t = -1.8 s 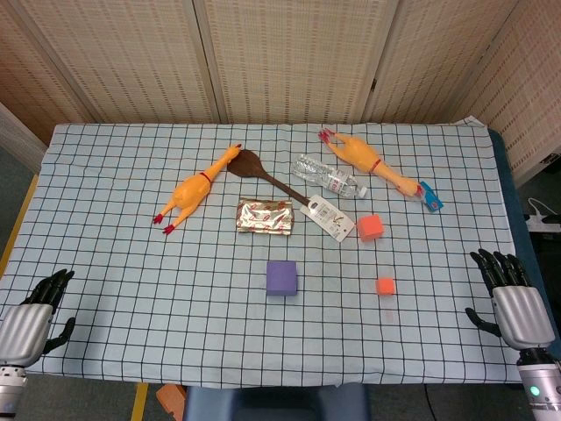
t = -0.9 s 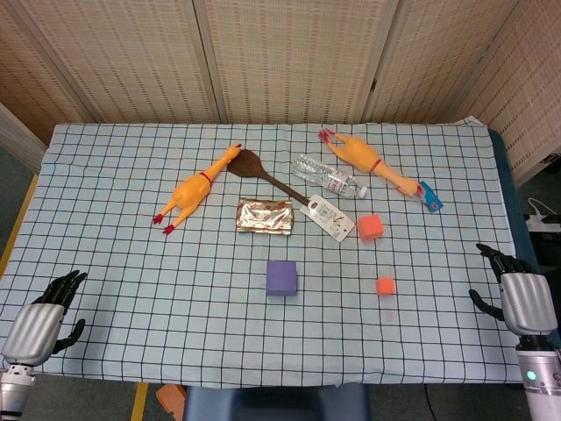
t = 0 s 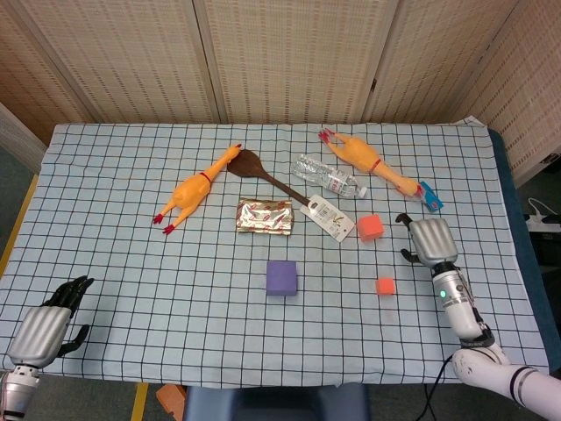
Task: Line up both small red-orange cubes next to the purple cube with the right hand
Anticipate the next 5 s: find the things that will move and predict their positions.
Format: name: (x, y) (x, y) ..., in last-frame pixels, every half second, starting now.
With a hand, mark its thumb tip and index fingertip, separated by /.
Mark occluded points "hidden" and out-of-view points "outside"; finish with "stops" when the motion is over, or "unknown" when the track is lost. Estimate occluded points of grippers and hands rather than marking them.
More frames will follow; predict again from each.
larger red-orange cube: (370, 227) (370, 227) (369, 226) (366, 229) (356, 237) (352, 253) (335, 268) (321, 275) (315, 278) (311, 280) (310, 279)
wooden spoon with white tag: (288, 192) (288, 192) (288, 192) (288, 192) (283, 195) (280, 198) stops
left robot hand: (86, 326)/(93, 280) (84, 326)/(90, 280) (87, 327)/(93, 281) (88, 328)/(95, 281) (88, 329)/(96, 282) (89, 330)/(96, 283) (89, 330)/(97, 283) (91, 330)/(99, 284) (93, 332)/(102, 285) stops
right robot hand: (402, 251)/(396, 220) (381, 242)/(377, 215) (375, 240)/(371, 213) (369, 242)/(364, 216) (359, 248)/(354, 224) (355, 265)/(350, 240) (339, 279)/(333, 256) (324, 286)/(320, 263) (317, 290)/(313, 266) (313, 291)/(309, 268) (314, 291)/(307, 258)

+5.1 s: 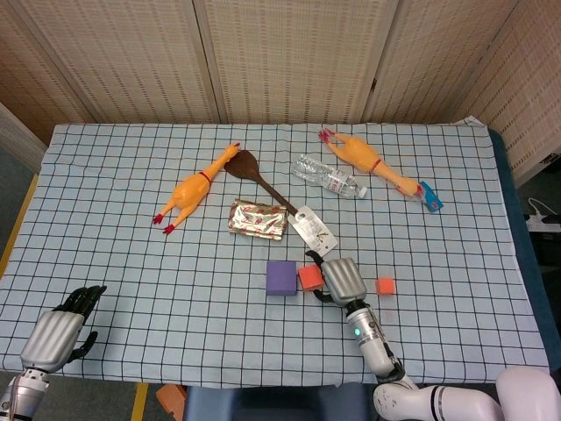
right robot hand: (316, 291)/(307, 253) (336, 293)/(328, 260) (345, 282)/(338, 275) (337, 286)/(330, 280) (331, 288)/(323, 280) (327, 288)/(319, 278) (339, 285)/(330, 275) (368, 291)/(360, 271) (388, 294)/(381, 270) (386, 296)/(381, 273) (373, 293)/(372, 275)

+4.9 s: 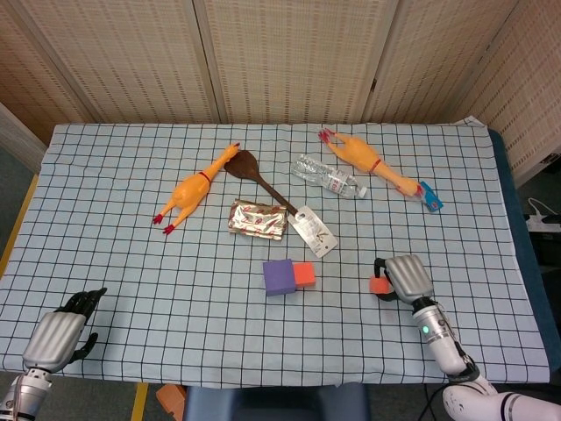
smaller red-orange cube: (379, 285) (356, 281) (337, 278) (330, 278) (325, 278) (321, 278) (320, 276) stops
right robot hand: (378, 294)/(377, 276) (355, 290)/(354, 272) (336, 288)/(336, 269) (329, 288)/(330, 269) (323, 288)/(324, 269) (318, 289)/(318, 270) (320, 286)/(317, 263) (324, 285)/(317, 257) (333, 287)/(325, 259) (334, 285)/(327, 267) (332, 285)/(325, 270)

